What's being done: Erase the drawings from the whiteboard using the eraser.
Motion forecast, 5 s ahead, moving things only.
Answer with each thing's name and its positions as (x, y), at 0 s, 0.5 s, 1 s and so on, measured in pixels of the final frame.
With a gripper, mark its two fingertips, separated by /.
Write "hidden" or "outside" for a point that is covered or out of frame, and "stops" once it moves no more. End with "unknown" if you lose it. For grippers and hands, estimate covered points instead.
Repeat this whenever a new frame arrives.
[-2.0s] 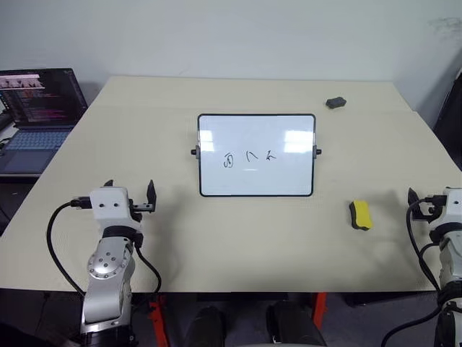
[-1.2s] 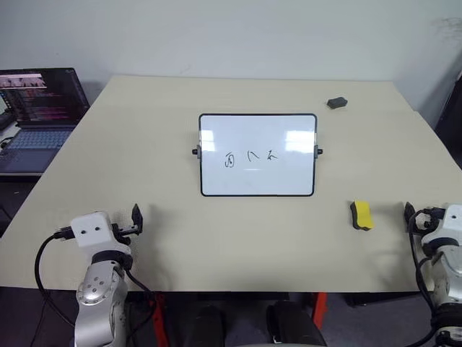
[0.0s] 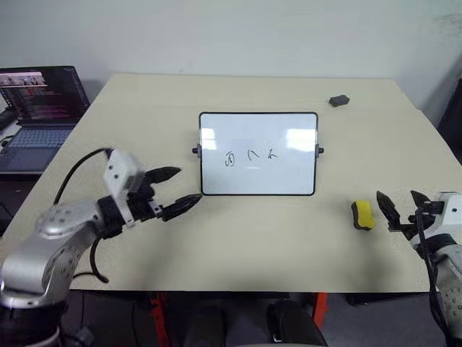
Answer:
yellow and black eraser: (361, 215) (361, 215) (361, 215) (361, 215) (365, 211) (340, 162) (242, 142) (235, 143) (232, 161) (233, 162) (234, 145)
left gripper: (181, 169)/(202, 195) (244, 184)/(249, 221) (259, 186)/(261, 225) (258, 184)/(261, 222) (250, 179)/(256, 215) (209, 163)/(230, 187) (168, 168)/(194, 185) (178, 167)/(200, 187) (172, 171)/(193, 190) (169, 174)/(190, 193) (166, 176)/(187, 195)
right gripper: (378, 191)/(411, 190) (354, 201)/(386, 197) (350, 201)/(379, 196) (350, 200)/(375, 197) (354, 200)/(371, 197) (326, 153)/(345, 149) (227, 141)/(239, 128) (225, 145)/(237, 133) (225, 165)/(233, 150) (226, 167)/(233, 153) (226, 149)/(232, 134)

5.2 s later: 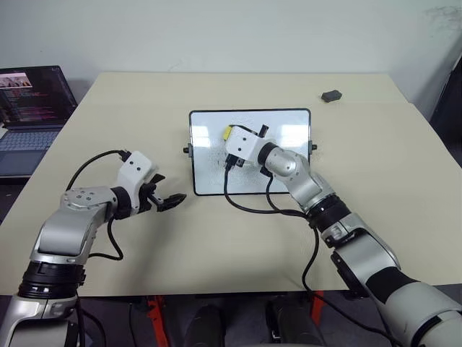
yellow and black eraser: (235, 137) (229, 150) hidden hidden hidden (226, 167) (239, 163) (258, 166) (277, 169) (266, 143) (252, 145)
left gripper: (165, 177)/(186, 195) (165, 179)/(186, 197) (166, 179)/(187, 197) (166, 179)/(188, 197) (167, 178)/(188, 197) (167, 178)/(189, 197) (173, 174)/(195, 193) (182, 165)/(204, 185) (190, 157)/(213, 177) (194, 157)/(217, 176) (195, 159)/(216, 179)
right gripper: (226, 140)/(231, 125) (221, 154)/(228, 139) (217, 166)/(223, 151) (216, 161)/(220, 146) (217, 164)/(219, 149) (218, 170)/(219, 156) (229, 167)/(233, 153) (246, 168)/(253, 154) (263, 168)/(273, 155) (253, 143)/(263, 130) (242, 147)/(250, 133)

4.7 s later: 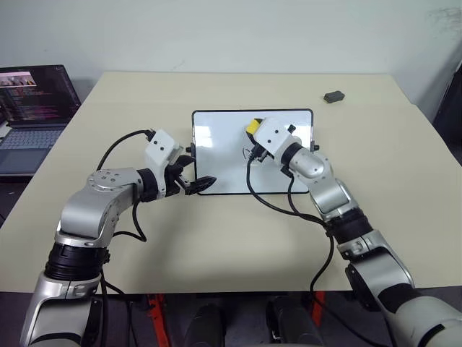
yellow and black eraser: (257, 131) (249, 154) (255, 142) (257, 161) (244, 149) (256, 151) (283, 169) (297, 188) (290, 151) (270, 154) (270, 155)
left gripper: (196, 159)/(217, 178) (195, 159)/(215, 179) (199, 158)/(219, 180) (201, 163)/(219, 184) (201, 163)/(220, 184) (199, 161)/(219, 181) (201, 160)/(221, 180) (206, 158)/(226, 178) (212, 156)/(232, 177) (210, 155)/(230, 176) (201, 158)/(221, 178)
right gripper: (246, 132)/(256, 119) (239, 157)/(247, 143) (245, 145)/(252, 131) (248, 165)/(254, 151) (235, 152)/(243, 138) (245, 151)/(255, 138) (267, 166)/(280, 154) (283, 185)/(295, 174) (278, 148)/(290, 137) (258, 151)/(269, 141) (258, 152)/(269, 142)

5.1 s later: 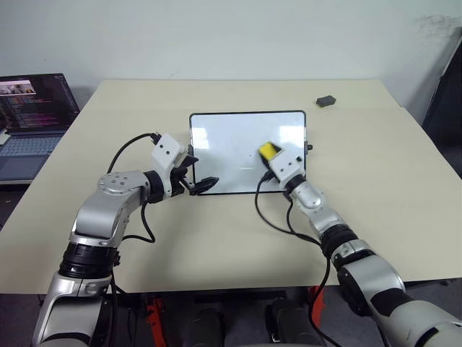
yellow and black eraser: (271, 154) (256, 150) (241, 176) (250, 121) (217, 169) (251, 149) (307, 168) (351, 193) (359, 200) (359, 200) (362, 202)
left gripper: (199, 159)/(219, 179) (188, 163)/(210, 181) (188, 163)/(210, 181) (188, 164)/(209, 181) (187, 163)/(209, 181) (191, 163)/(213, 181) (236, 171)/(249, 198) (278, 182)/(284, 217) (282, 189)/(287, 223) (244, 174)/(260, 202) (160, 181)/(193, 185)
right gripper: (258, 152)/(271, 142) (245, 147)/(257, 137) (229, 175)/(237, 163) (240, 119)/(252, 109) (206, 172)/(212, 159) (236, 147)/(246, 135) (295, 162)/(308, 154) (341, 183)/(357, 179) (348, 181)/(380, 179) (366, 158)/(396, 157) (316, 218)/(341, 212)

